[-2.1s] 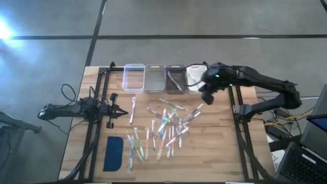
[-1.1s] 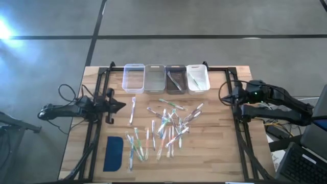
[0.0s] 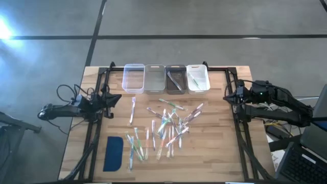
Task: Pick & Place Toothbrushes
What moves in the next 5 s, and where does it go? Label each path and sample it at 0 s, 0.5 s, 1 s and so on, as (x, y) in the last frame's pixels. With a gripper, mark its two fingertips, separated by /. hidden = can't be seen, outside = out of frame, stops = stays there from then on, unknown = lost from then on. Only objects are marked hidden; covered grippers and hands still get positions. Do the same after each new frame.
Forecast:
robot's left gripper: (125, 96)/(125, 97) (120, 92)/(120, 92) (121, 92)/(121, 92) (123, 92)/(123, 92) (123, 91)/(123, 92) (123, 82)/(123, 83) (124, 78)/(124, 79) (122, 81)/(123, 81) (123, 85)/(124, 86) (129, 88)/(129, 90) (130, 87)/(133, 94)

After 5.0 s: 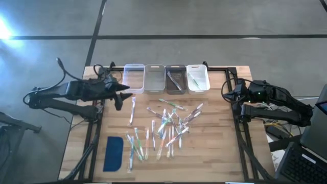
purple wrapped toothbrush: (133, 110) (133, 110) (133, 110) (133, 110) (133, 110) (133, 110) (133, 110) (133, 110) (133, 110) (138, 105) (152, 91)
robot's left gripper: (130, 87)/(133, 94) (130, 91)/(134, 94) (125, 99)/(131, 100) (128, 104)/(133, 105) (130, 109)/(135, 111) (131, 113)/(136, 114) (131, 113)/(135, 114) (132, 112)/(134, 113) (133, 113)/(134, 114) (140, 110)/(141, 111) (157, 93)/(158, 93)

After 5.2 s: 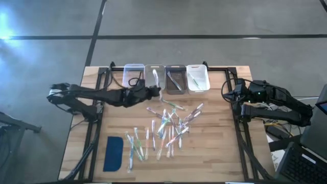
purple wrapped toothbrush: (158, 85) (157, 78) (156, 71) (153, 71) (153, 75) (154, 78) stops
clear plastic bin: (133, 79) (133, 79) (133, 79) (133, 79) (133, 79) (133, 79) (128, 79) stops
robot's left gripper: (160, 87)/(161, 87) (159, 78)/(160, 77) (158, 73)/(159, 72) (154, 73)/(155, 72) (155, 76)/(156, 76) (157, 78)/(157, 78) (157, 79)/(157, 78) (157, 78)/(159, 77) (157, 77)/(160, 76) (154, 68)/(157, 68) (120, 66)/(120, 66)

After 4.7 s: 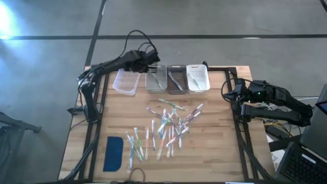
clear plastic bin: (127, 80) (127, 80) (127, 80) (132, 79) (135, 79) stops
robot's left gripper: (139, 68)/(140, 68) (112, 67)/(112, 67) (110, 78)/(110, 78) (121, 80)/(121, 80) (122, 77)/(122, 77) (117, 65)/(117, 65) (126, 67)/(127, 67) (135, 72)/(135, 73) (138, 78)/(139, 78) (151, 92)/(151, 92) (155, 111)/(155, 111)

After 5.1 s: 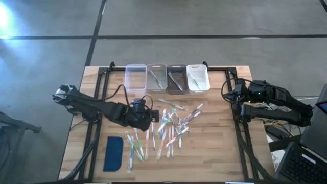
robot's left gripper: (155, 111)/(155, 111) (154, 121)/(154, 121) (147, 134)/(148, 134) (146, 130)/(149, 136) (152, 123)/(148, 128) (142, 129)/(136, 131) (148, 137)/(142, 138) (150, 140)/(144, 140) (150, 141)/(144, 141) stops

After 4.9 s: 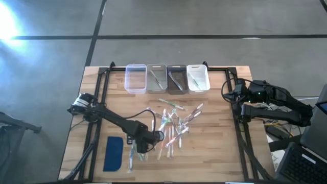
orange wrapped toothbrush: (147, 144) (148, 144) (149, 144) (151, 141) (158, 135) (168, 117) (173, 94) (170, 72) (149, 64) (138, 62) (133, 66)
robot's left gripper: (148, 142)/(146, 142) (149, 142)/(147, 143) (149, 142)/(147, 142) (149, 141)/(147, 141) (153, 137)/(152, 137) (169, 117)/(169, 118) (176, 91)/(176, 92) (173, 72)/(173, 72) (157, 66)/(158, 66) (137, 67)/(138, 67) (135, 72)/(136, 71)

